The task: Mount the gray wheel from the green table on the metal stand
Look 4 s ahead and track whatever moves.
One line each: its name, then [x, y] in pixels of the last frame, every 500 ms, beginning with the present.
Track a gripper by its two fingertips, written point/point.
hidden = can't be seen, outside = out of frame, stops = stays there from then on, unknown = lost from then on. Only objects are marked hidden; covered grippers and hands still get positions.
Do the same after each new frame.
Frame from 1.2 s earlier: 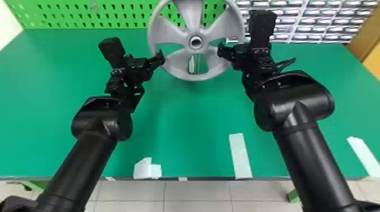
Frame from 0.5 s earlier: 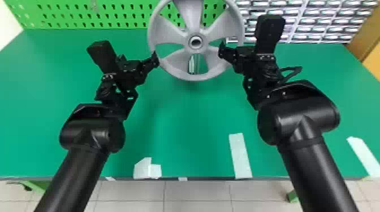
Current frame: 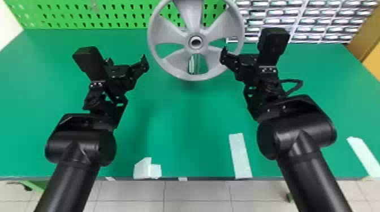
robot's left gripper: [112, 56]/[144, 54] [104, 62]/[136, 60] [98, 70]/[131, 68] [97, 79]/[130, 78] stops
robot's right gripper: [229, 45]/[266, 45] [228, 56]/[263, 56] [228, 67]/[261, 68] [230, 80]/[263, 80] [232, 81]/[264, 82] [237, 80]/[269, 82] [237, 79]/[269, 81] [237, 79]/[269, 80] [234, 81]/[267, 81]

